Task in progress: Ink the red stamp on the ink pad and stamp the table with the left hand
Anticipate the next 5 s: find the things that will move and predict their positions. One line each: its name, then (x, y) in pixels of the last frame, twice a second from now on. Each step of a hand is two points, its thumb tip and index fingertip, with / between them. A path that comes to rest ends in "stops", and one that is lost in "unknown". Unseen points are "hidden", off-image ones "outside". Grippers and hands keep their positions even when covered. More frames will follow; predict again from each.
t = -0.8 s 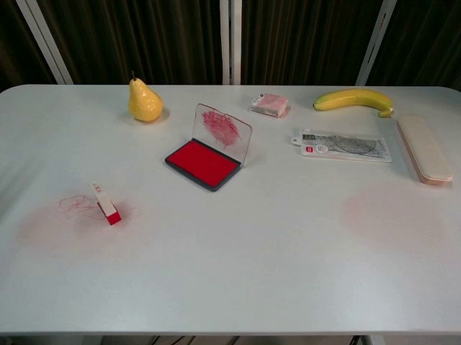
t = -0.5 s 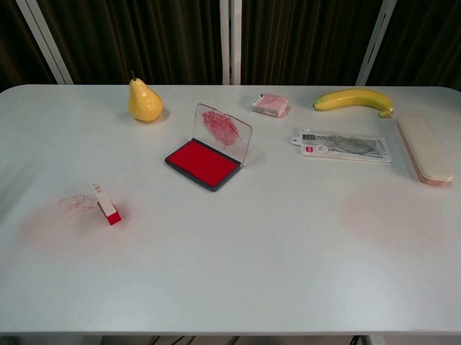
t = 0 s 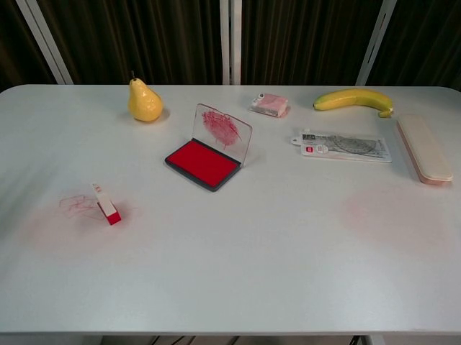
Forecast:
red and white stamp: (105, 203) (105, 203) (105, 203) (105, 203) (106, 203) (106, 201) (104, 198) (120, 176) (171, 150) (202, 146) (206, 149)
left robot hand: outside (9, 177)/(45, 119) (75, 202)/(116, 155) (92, 213)/(127, 179) (101, 207)/(118, 190) (104, 208)/(112, 196) (106, 204)/(109, 193) (124, 181)/(126, 168) (176, 153)/(178, 141) (208, 148)/(210, 137) (213, 152)/(214, 140)

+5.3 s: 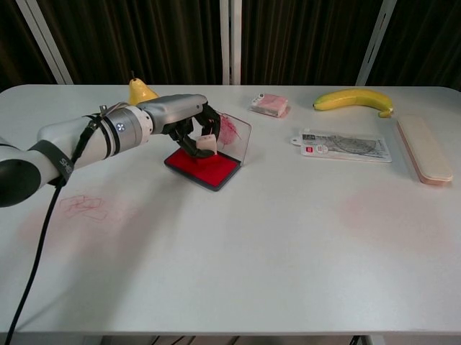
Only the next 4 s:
red and white stamp: (206, 149) (166, 141) (88, 181) (76, 191) (80, 189) (80, 193) (79, 198) (77, 202) (75, 206)
left robot hand: (213, 153)/(215, 141) (173, 143)/(174, 134) (96, 182)/(96, 172) (82, 191)/(86, 181) (80, 186)/(95, 174) (80, 184)/(98, 171) outside outside outside

